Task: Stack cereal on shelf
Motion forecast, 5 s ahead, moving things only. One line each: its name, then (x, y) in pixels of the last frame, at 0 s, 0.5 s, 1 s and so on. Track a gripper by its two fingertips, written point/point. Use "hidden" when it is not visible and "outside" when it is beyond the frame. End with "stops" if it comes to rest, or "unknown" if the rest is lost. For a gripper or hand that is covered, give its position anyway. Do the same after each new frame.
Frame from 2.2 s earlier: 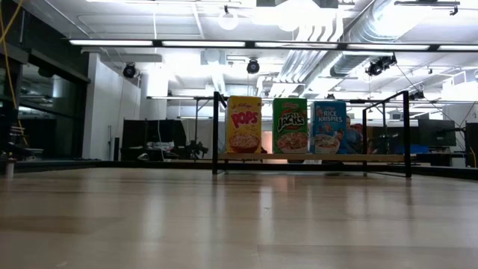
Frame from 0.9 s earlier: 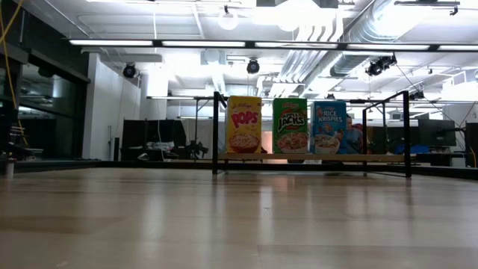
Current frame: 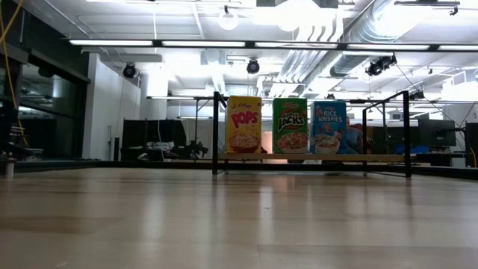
blue Rice Krispies cereal box: hidden hidden hidden hidden hidden (324, 29) (337, 82) (343, 109) (337, 112) (339, 104) (337, 107)
robot's right gripper: outside outside outside outside outside (318, 33)/(322, 36) (334, 91)/(332, 88) (341, 119)/(337, 115) (337, 121)/(335, 119) (335, 107)/(334, 106) (332, 111)/(328, 108)

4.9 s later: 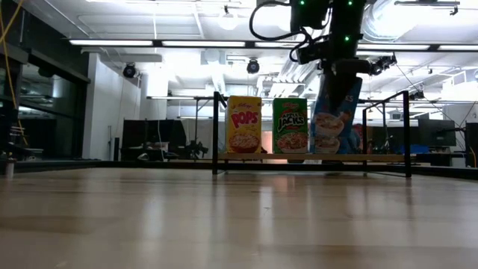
blue Rice Krispies cereal box: (337, 107) (338, 108) (339, 116) (338, 118) (338, 119) (337, 122) (338, 124) (337, 123) (332, 122) stops
robot's right gripper: (333, 111)/(329, 108) (334, 112)/(331, 110) (337, 121)/(333, 119) (334, 122)/(330, 120) (334, 123)/(330, 120) (335, 123)/(330, 119) (337, 122)/(331, 118) (338, 122)/(332, 117) (324, 103)/(321, 100) (335, 104)/(331, 101) (338, 103)/(333, 99)

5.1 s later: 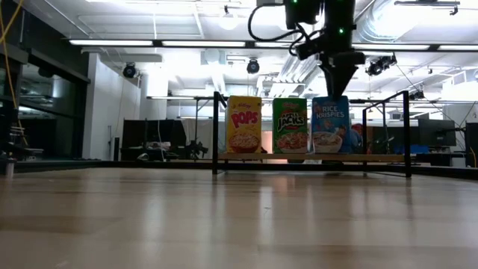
robot's left gripper: outside outside outside outside outside outside (163, 47)/(163, 47) (140, 48)/(140, 48) (112, 30)/(112, 30) (106, 53)/(106, 53) (110, 60)/(110, 60)
robot's right gripper: (336, 101)/(331, 97) (331, 89)/(329, 87) (335, 70)/(335, 71) (342, 121)/(342, 121) (341, 121)/(341, 121) (348, 121)/(348, 121) (355, 101)/(355, 101) (360, 80)/(360, 80) (374, 97)/(374, 97) (360, 73)/(360, 73) (370, 86)/(370, 86)

